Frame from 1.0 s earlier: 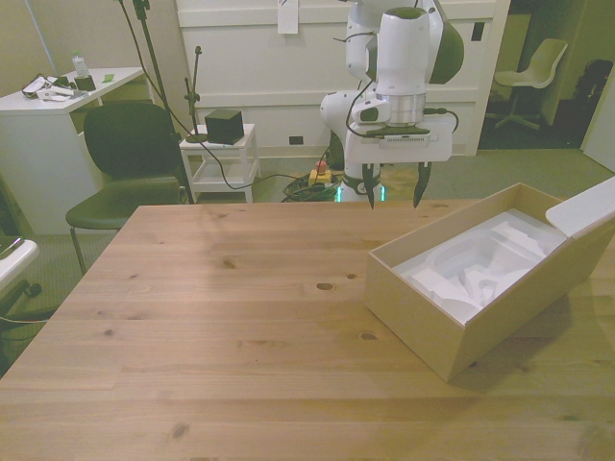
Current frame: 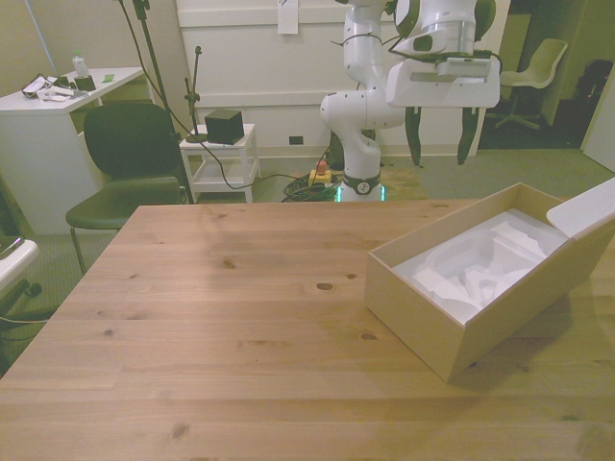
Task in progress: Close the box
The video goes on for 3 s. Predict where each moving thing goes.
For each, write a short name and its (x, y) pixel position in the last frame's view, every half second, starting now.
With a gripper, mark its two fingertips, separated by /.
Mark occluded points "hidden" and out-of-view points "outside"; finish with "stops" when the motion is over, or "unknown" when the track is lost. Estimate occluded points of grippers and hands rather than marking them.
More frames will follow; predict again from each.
brown cardboard shoebox with hinged lid: (488, 273) (488, 273) (488, 273) (488, 273) (488, 273) (488, 273) (496, 259)
gripper: (417, 164)/(457, 162) (457, 126)/(496, 129) (530, 89)/(569, 97) outside outside outside (587, 190)/outside

